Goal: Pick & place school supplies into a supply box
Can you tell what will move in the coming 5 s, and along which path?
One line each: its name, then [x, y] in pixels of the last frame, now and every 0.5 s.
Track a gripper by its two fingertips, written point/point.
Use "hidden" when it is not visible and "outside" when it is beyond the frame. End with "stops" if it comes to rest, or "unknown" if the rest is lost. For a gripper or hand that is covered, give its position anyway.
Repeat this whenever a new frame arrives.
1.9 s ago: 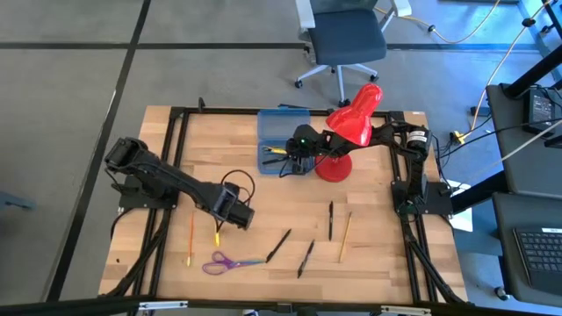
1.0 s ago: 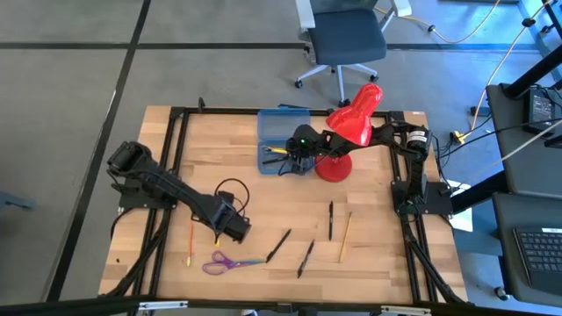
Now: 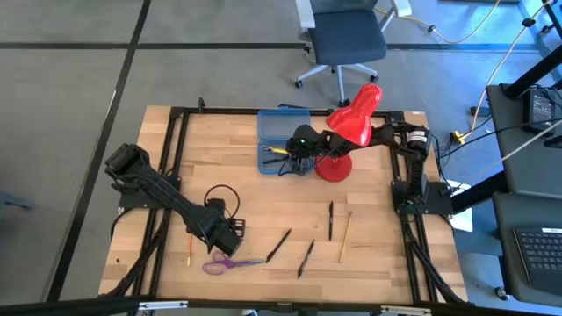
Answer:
yellow pen: [217, 227] [217, 227] [217, 227] hidden hidden hidden [250, 194] [279, 160] [285, 153] stops
robot's left gripper: [216, 225]/[228, 226] [214, 228]/[227, 228] [211, 235]/[223, 235] [216, 235]/[225, 235] [221, 234]/[226, 235] [223, 232]/[225, 233] [240, 198]/[242, 200] [270, 166]/[271, 169] [274, 156]/[275, 159] stops
robot's right gripper: [287, 155]/[288, 151] [287, 156]/[288, 149] [287, 156]/[288, 149] [288, 157]/[289, 150] [287, 156]/[288, 149] [292, 180]/[292, 172] [299, 201]/[297, 194] [305, 207]/[305, 199] [316, 212]/[316, 204] [324, 220]/[326, 214] [328, 214]/[332, 208]

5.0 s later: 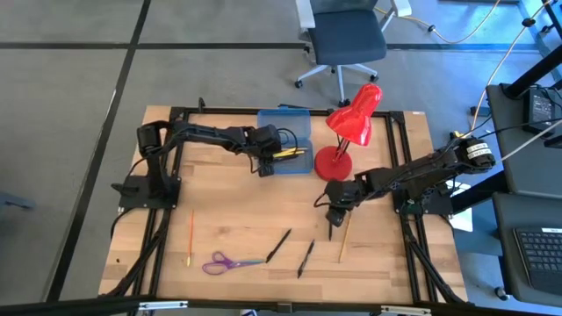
black pen: [331, 221] [331, 221] [331, 221] [331, 221] [334, 220] [338, 216] [340, 209] [333, 203] [317, 191] [301, 177] [285, 163]
tan wooden pencil: [345, 237] [345, 237] [345, 237] [345, 237] [348, 238] [361, 242] [371, 246] [378, 248] stops
robot's left gripper: [273, 155]/[273, 158] [273, 155]/[274, 158] [273, 153]/[274, 160] [273, 153]/[274, 161] [273, 152]/[274, 161] [273, 153]/[274, 161] [272, 153]/[274, 161] [269, 150]/[271, 159] [245, 155]/[249, 163] [233, 169]/[238, 177] [214, 187]/[222, 192]
robot's right gripper: [328, 214]/[332, 208] [328, 209]/[333, 204] [330, 210]/[335, 205] [328, 211]/[334, 207] [330, 209]/[333, 202] [329, 210]/[330, 203] [329, 208]/[330, 206] [325, 208]/[325, 205] [303, 186]/[303, 184] [285, 163]/[286, 161] [284, 159]/[284, 157]

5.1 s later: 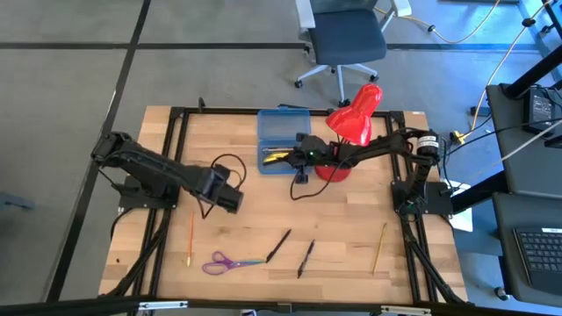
black pen: [282, 161] [283, 162] [292, 167] stops
orange pencil: [191, 239] [191, 239] [191, 239] [191, 239] [191, 239] [192, 239] [196, 236] [214, 220] [245, 188] [273, 162] [287, 148]
robot's left gripper: [213, 190]/[221, 195] [198, 221]/[207, 222] [192, 260]/[201, 261] [179, 261]/[187, 262] [183, 258]/[189, 259] [185, 258]/[187, 258] [186, 255]/[188, 256] [215, 230]/[216, 231] [236, 193]/[237, 194] [262, 168]/[263, 170] [271, 154]/[272, 155]
robot's right gripper: [284, 160]/[284, 158] [285, 161]/[285, 158] [285, 163]/[285, 156] [284, 163]/[285, 156] [284, 163]/[285, 156] [285, 163]/[285, 156] [282, 164]/[282, 156] [282, 195]/[281, 187] [291, 203]/[291, 195] [312, 203]/[314, 196] [324, 220]/[327, 214]

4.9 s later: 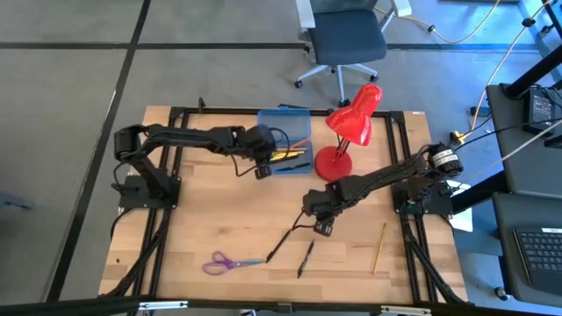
tan wooden pencil: [379, 248] [379, 248] [379, 248] [379, 248] hidden hidden hidden [375, 245] [354, 231] [332, 218] [319, 211]
robot's left gripper: [271, 156]/[272, 157] [270, 158]/[270, 159] [269, 158]/[269, 159] [267, 160]/[267, 161] [266, 160]/[266, 161] [265, 160]/[265, 162] [261, 162]/[262, 163] [261, 159]/[262, 163] [273, 154]/[274, 159] [261, 167]/[261, 171] [251, 187]/[252, 191]
robot's right gripper: [322, 219]/[324, 211] [337, 229]/[342, 223] [360, 248]/[367, 244] [379, 252]/[388, 251] [378, 249]/[386, 248] [374, 249]/[376, 248] [372, 248]/[375, 248] [372, 248]/[374, 247] [355, 232]/[356, 232] [330, 217]/[331, 216] [320, 213]/[320, 212]

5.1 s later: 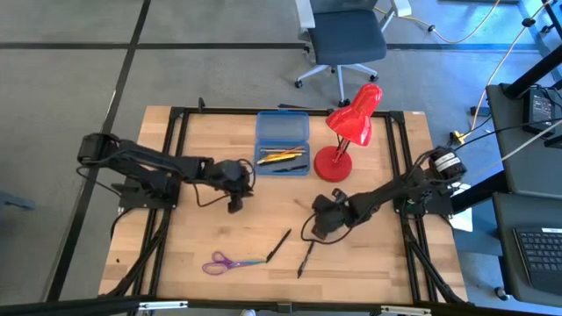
tan wooden pencil: [317, 211] [297, 207] [289, 209] [285, 204] [284, 167] [284, 156] [284, 154] stops
robot's left gripper: [253, 191]/[253, 194] [260, 197]/[260, 202] [269, 201]/[268, 207] [262, 202]/[262, 207] [258, 205]/[257, 209] [257, 205]/[257, 210] [258, 205]/[258, 210] [258, 205]/[258, 210] [251, 199]/[251, 204] [243, 186]/[243, 192] [237, 194]/[236, 200]
robot's right gripper: [316, 214]/[317, 213] [297, 208]/[297, 207] [292, 211]/[292, 209] [287, 206]/[287, 205] [285, 173]/[285, 171] [288, 160]/[288, 159] [286, 159]/[286, 158] [286, 163]/[286, 162] [287, 163]/[287, 161] [282, 162]/[284, 157] [275, 172]/[277, 165]

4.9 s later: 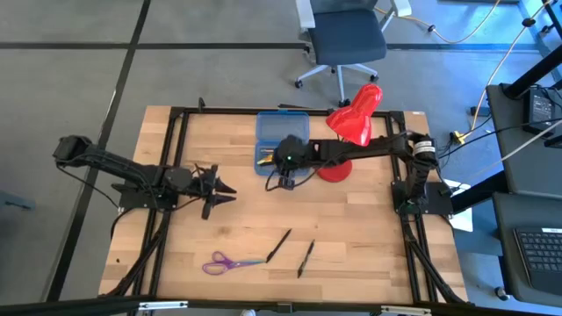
dark grey pen: [306, 259] [306, 259] [306, 259] [306, 259] [306, 259] [306, 258] [301, 231] [289, 181] [280, 153] stops
robot's right gripper: [275, 168]/[277, 160] [302, 228]/[301, 220] [305, 259]/[302, 250] [309, 260]/[304, 252] [309, 262]/[305, 256] [308, 260]/[307, 258] [308, 243]/[307, 241] [288, 179]/[288, 176] [283, 160]/[284, 158] stops

